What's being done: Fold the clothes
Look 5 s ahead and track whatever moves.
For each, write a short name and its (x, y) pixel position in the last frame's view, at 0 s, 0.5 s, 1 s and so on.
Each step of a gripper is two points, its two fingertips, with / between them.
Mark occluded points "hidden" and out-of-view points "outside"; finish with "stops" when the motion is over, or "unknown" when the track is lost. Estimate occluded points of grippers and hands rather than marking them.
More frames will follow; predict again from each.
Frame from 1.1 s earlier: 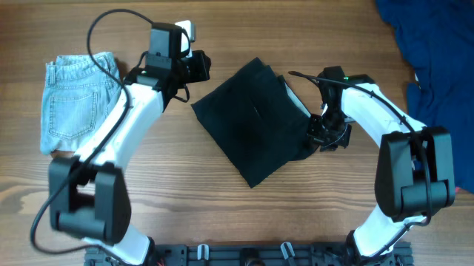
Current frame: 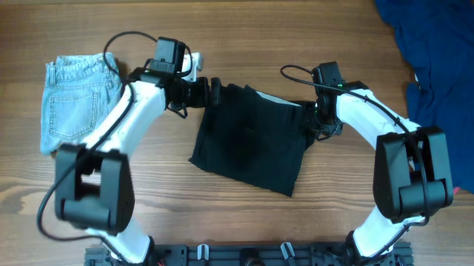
folded black shorts: (253, 137) (186, 119) (118, 100) (100, 98) (94, 99) stops
robot's left gripper: (195, 100)/(225, 96) (241, 120)/(255, 121) (113, 86)/(114, 86) (59, 73)/(60, 73) (28, 76)/(68, 61) (141, 129)/(178, 122) (99, 136)/(147, 134) (96, 139)/(144, 137) (96, 139)/(144, 137) (96, 139)/(144, 137) (96, 143)/(144, 140)
robot's right gripper: (309, 127)/(319, 129) (310, 129)/(320, 132) (323, 125)/(335, 129) (323, 127)/(336, 131) (321, 127)/(338, 132) (315, 98)/(352, 106) (343, 137)/(385, 142) (343, 139)/(385, 144) (324, 148)/(367, 134) (320, 144)/(361, 131) (320, 144)/(361, 131)

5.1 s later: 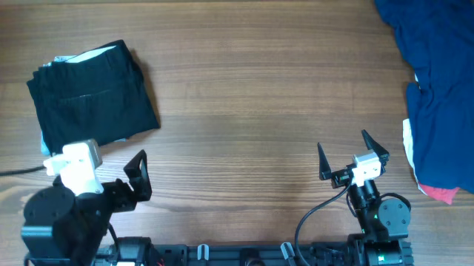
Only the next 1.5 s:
robot's left gripper: (97, 156)/(144, 151) (117, 142)/(157, 140) (126, 141)/(164, 141) (126, 141)/(164, 141)

